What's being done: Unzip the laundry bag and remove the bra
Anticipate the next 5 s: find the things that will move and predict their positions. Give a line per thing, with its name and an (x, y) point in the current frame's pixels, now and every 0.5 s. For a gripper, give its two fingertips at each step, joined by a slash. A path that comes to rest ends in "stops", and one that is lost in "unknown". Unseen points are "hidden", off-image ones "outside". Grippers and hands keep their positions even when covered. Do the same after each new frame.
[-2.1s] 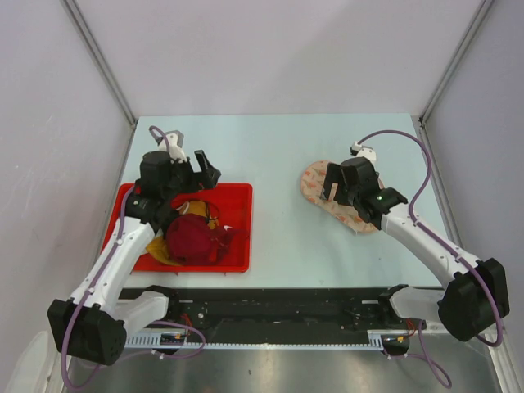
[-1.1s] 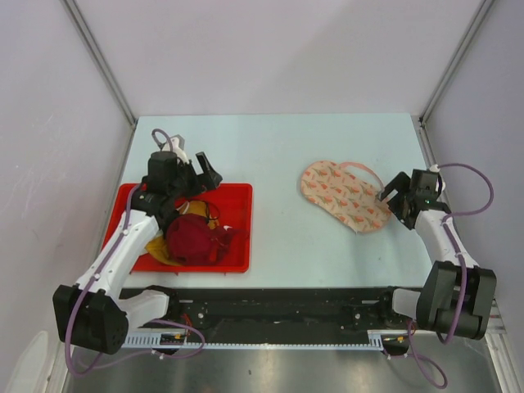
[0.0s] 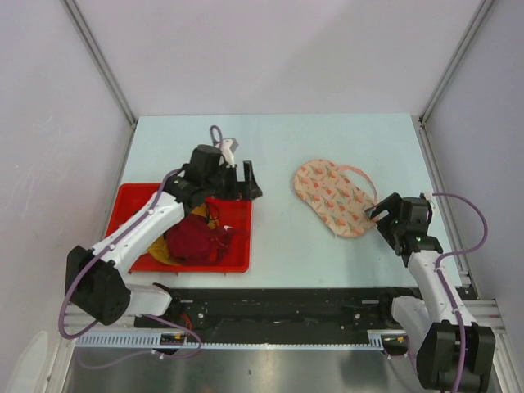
pink patterned mesh laundry bag: (335, 198) (334, 195) (333, 189) (333, 188) (334, 186) (314, 185) (313, 188) (312, 188) (311, 188) (311, 188) (326, 185)
robot's left gripper: (236, 193)/(261, 193) (285, 213)/(308, 214) (301, 222)/(322, 215) (313, 214)/(330, 204) (320, 190)/(320, 190) (313, 176)/(313, 176) (309, 181)/(309, 181) (307, 181)/(307, 181) (307, 179)/(307, 179) (307, 181)/(307, 181) (310, 178)/(310, 178)
robot's right gripper: (367, 211)/(383, 231) (363, 217)/(363, 217) (363, 208)/(363, 208) (361, 207)/(361, 207) (359, 203)/(363, 216) (335, 192)/(344, 196) (317, 205)/(328, 208) (309, 204)/(318, 206) (310, 199)/(318, 201) (314, 198)/(314, 198) (334, 197)/(334, 197)

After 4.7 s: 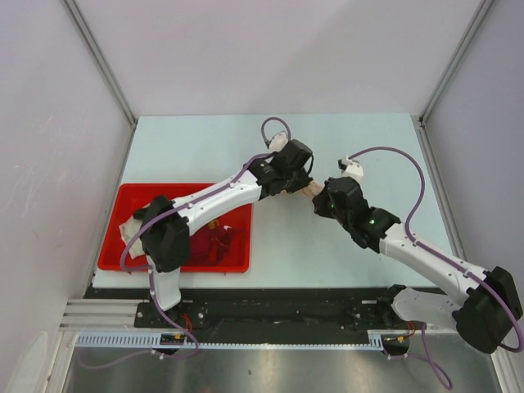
pink patterned mesh laundry bag: (311, 188) (337, 182) (353, 179) (351, 185) (350, 187) (348, 187) stops
robot's left gripper: (307, 181)/(307, 181) (322, 170)/(322, 170) (342, 163)/(359, 169) (302, 206)/(319, 197) (316, 212)/(330, 195) (337, 206)/(341, 202) (314, 215)/(333, 199) (327, 209)/(344, 195) (335, 204)/(335, 204) (314, 190)/(314, 190) (302, 182)/(322, 169)
robot's right gripper: (316, 199)/(316, 199) (355, 200)/(355, 200) (351, 210)/(351, 210) (342, 220)/(342, 220) (340, 219)/(340, 219) (339, 220)/(339, 220) (339, 219)/(339, 219) (339, 219)/(339, 219) (339, 219)/(339, 219) (350, 217)/(350, 217) (334, 224)/(334, 224)

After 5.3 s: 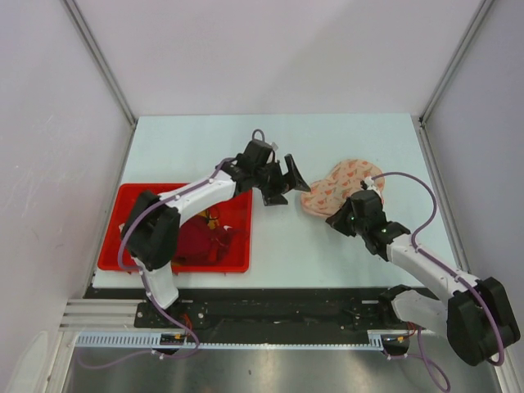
robot's left gripper: (289, 203)/(310, 191) (305, 216)/(324, 202) (313, 215)/(324, 204) (313, 197)/(313, 197) (313, 179)/(313, 179) (293, 171)/(293, 171) (286, 165)/(307, 156) (320, 214)/(341, 205) (327, 218)/(347, 205) (333, 213)/(346, 205) (334, 199)/(334, 199)
robot's right gripper: (328, 220)/(328, 220) (326, 218)/(326, 218) (323, 214)/(323, 214) (346, 210)/(346, 210) (354, 208)/(354, 208) (365, 217)/(365, 217) (348, 226)/(348, 226) (344, 225)/(344, 225) (344, 225)/(344, 225) (343, 223)/(343, 223) (359, 220)/(359, 220)

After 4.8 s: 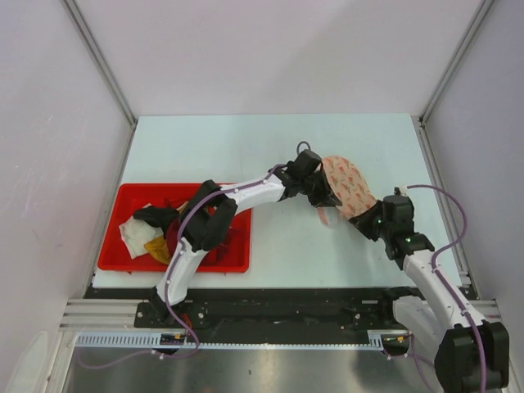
pink patterned mesh laundry bag: (347, 188) (337, 185) (335, 188) (333, 189) (333, 189) (334, 189) (341, 188) (341, 188) (337, 192) (331, 199) (330, 199)
robot's left gripper: (339, 203)/(339, 203) (326, 180)/(326, 180) (302, 179)/(324, 171) (314, 228)/(337, 219) (322, 232)/(342, 218) (333, 219)/(342, 211) (328, 210)/(328, 210) (324, 204)/(324, 204) (314, 216)/(315, 215) (295, 212)/(315, 204) (294, 198)/(310, 197)
robot's right gripper: (352, 220)/(352, 220) (362, 217)/(362, 217) (349, 226)/(349, 226) (345, 225)/(345, 225) (346, 224)/(346, 224) (347, 225)/(347, 225) (352, 226)/(352, 226) (358, 226)/(358, 226) (361, 222)/(373, 236) (346, 202)/(365, 211) (352, 194)/(371, 206)

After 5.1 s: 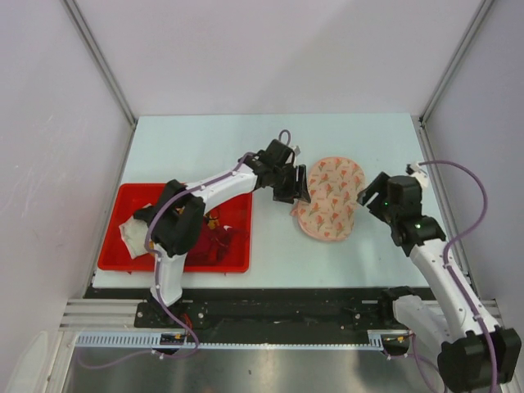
robot's left gripper: (294, 202)/(310, 201) (295, 203)/(311, 203) (297, 202)/(307, 203) (302, 200)/(302, 200) (342, 197)/(342, 197) (353, 212)/(369, 222) (352, 186)/(369, 195) (317, 194)/(337, 198) (260, 177)/(280, 173) (259, 184)/(279, 180) (281, 188)/(301, 188)
robot's right gripper: (360, 194)/(378, 207) (372, 204)/(388, 219) (369, 206)/(386, 220) (369, 205)/(385, 219) (392, 201)/(406, 217) (408, 213)/(420, 232) (401, 210)/(414, 228) (383, 208)/(402, 225) (307, 218)/(334, 214) (313, 217)/(322, 214) (364, 207)/(364, 207)

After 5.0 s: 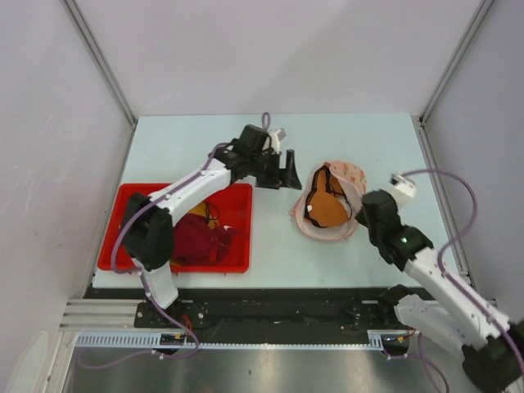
orange bra with black straps: (327, 200) (327, 200) (327, 200) (327, 198) (322, 186) (259, 166) (226, 216) (228, 228) stops
robot's left gripper: (281, 188)/(301, 188) (308, 196)/(328, 202) (312, 188)/(333, 195) (318, 196)/(325, 198) (321, 175)/(321, 175) (246, 150)/(247, 150) (217, 214)/(217, 214) (217, 229)/(218, 228) (196, 205)/(222, 194) (192, 183)/(220, 178) (198, 176)/(227, 176)
robot's right gripper: (364, 207)/(364, 207) (373, 236)/(373, 236) (370, 236)/(370, 236) (369, 235)/(369, 235) (370, 235)/(370, 235) (370, 234)/(370, 234) (368, 233)/(368, 233) (369, 233)/(369, 233) (358, 221)/(371, 233) (347, 218)/(360, 228) (368, 171)/(395, 186)

